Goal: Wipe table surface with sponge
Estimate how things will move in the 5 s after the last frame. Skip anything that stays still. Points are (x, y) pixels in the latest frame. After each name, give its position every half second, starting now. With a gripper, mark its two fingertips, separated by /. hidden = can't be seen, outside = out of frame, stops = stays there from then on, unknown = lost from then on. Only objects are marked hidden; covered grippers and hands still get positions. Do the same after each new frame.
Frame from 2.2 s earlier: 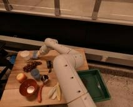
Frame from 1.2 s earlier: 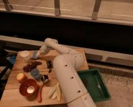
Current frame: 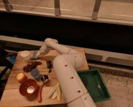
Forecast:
blue sponge: (35, 55) (36, 55) (36, 54) (37, 53) (41, 53) (44, 52) (41, 51) (41, 53) (46, 54) (47, 52) (48, 54)
robot's right gripper: (40, 56)/(41, 56) (40, 55)/(41, 55) (40, 55)/(41, 55) (40, 52)/(41, 52) (45, 53)/(46, 53) (48, 52)/(49, 52) (44, 51)/(45, 51) (44, 52)/(45, 52) (50, 54)/(51, 54) (50, 51)/(51, 51) (48, 52)/(49, 52)

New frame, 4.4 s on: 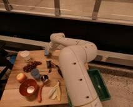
blue sponge: (47, 52) (47, 53) (48, 55) (51, 53) (50, 50) (49, 54) (52, 56) (52, 54) (50, 53) (52, 55) (51, 55)
robot's right gripper: (51, 52)/(51, 52) (49, 52)/(49, 52) (51, 55)/(52, 55) (55, 53)/(56, 53) (53, 50)/(54, 50) (51, 55)/(52, 55) (57, 56)/(57, 56) (56, 53)/(56, 53) (50, 52)/(51, 52) (53, 54)/(53, 54) (57, 55)/(58, 55)

